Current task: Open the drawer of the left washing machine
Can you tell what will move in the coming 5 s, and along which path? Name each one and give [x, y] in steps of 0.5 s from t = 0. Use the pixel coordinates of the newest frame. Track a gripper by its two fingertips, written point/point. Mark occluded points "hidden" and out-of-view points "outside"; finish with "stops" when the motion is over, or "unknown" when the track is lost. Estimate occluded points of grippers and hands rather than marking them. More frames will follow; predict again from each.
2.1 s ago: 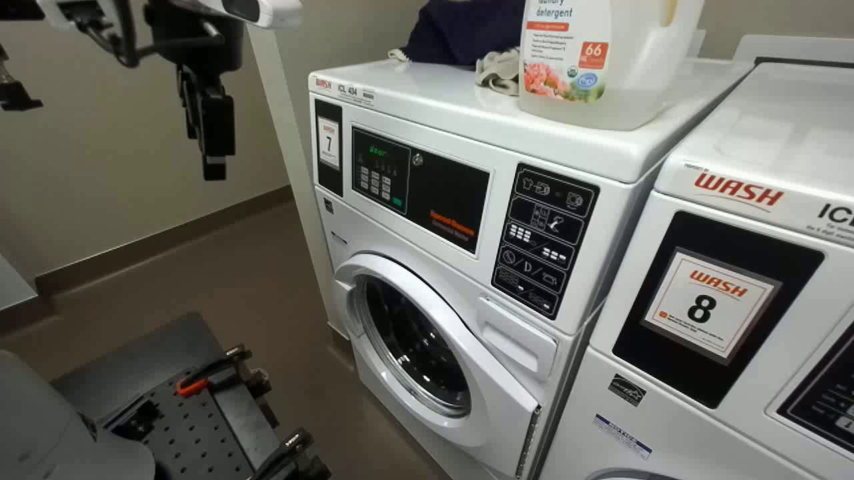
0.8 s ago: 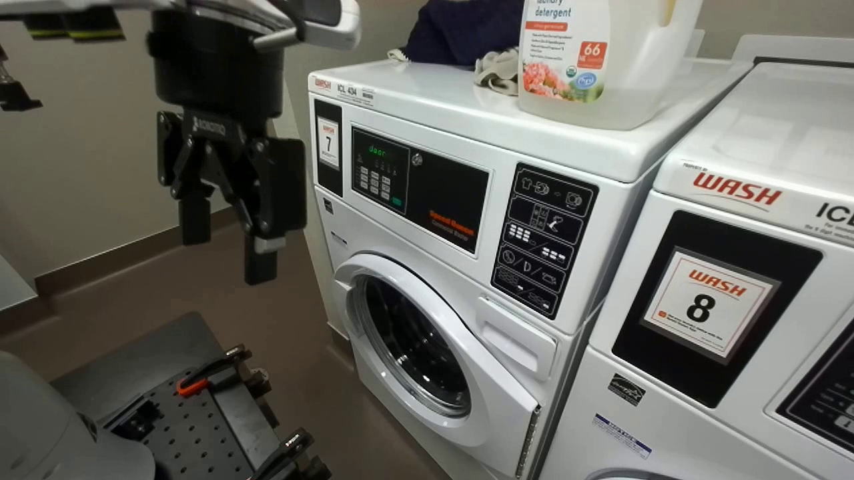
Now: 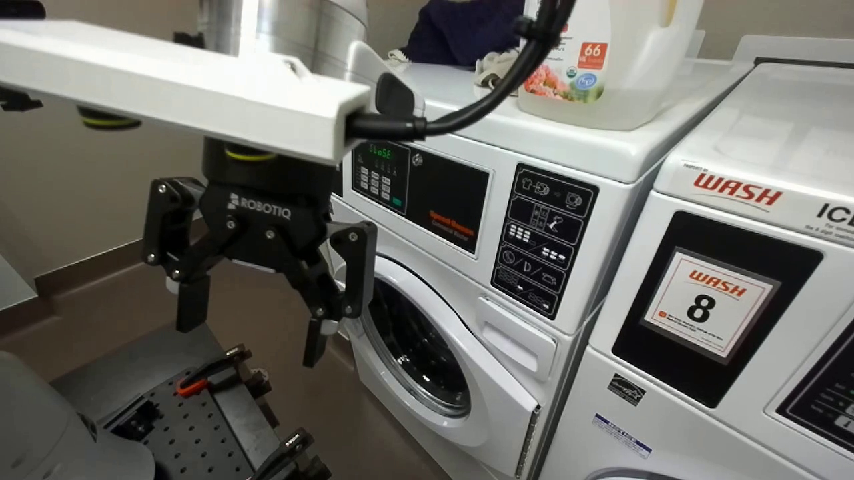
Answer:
gripper: [316, 355]/[203, 327] [356, 369]/[236, 353] [481, 364]/[386, 391] [516, 324]/[456, 368] [499, 292]/[445, 340] [489, 294]/[432, 342] [486, 300]/[443, 349] [501, 301]/[470, 355] [501, 294]/[479, 349] [498, 306]/[476, 361] [507, 301]/[489, 358]

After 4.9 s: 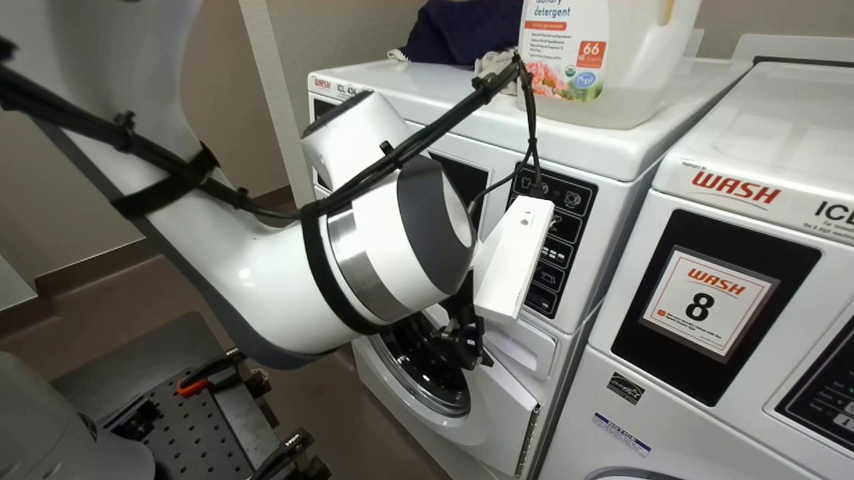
white detergent drawer: [515, 337] [515, 337] [515, 337] hidden hidden hidden hidden [504, 348] [492, 357] stops
gripper: [506, 301]/[487, 357] [514, 312]/[496, 369] [524, 320]/[509, 377] [524, 321]/[510, 379] [523, 323]/[507, 379] [501, 343]/[480, 398] [499, 343]/[476, 397] [473, 336]/[450, 389] [439, 334]/[413, 388] [445, 335]/[419, 393] [495, 297]/[478, 360]

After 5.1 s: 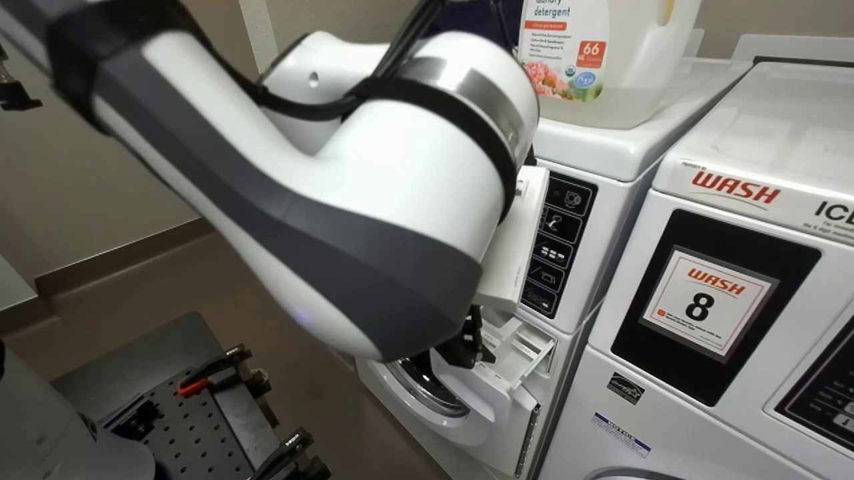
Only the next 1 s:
gripper: [500, 289]/[484, 353] [496, 268]/[487, 330] [506, 244]/[503, 304]

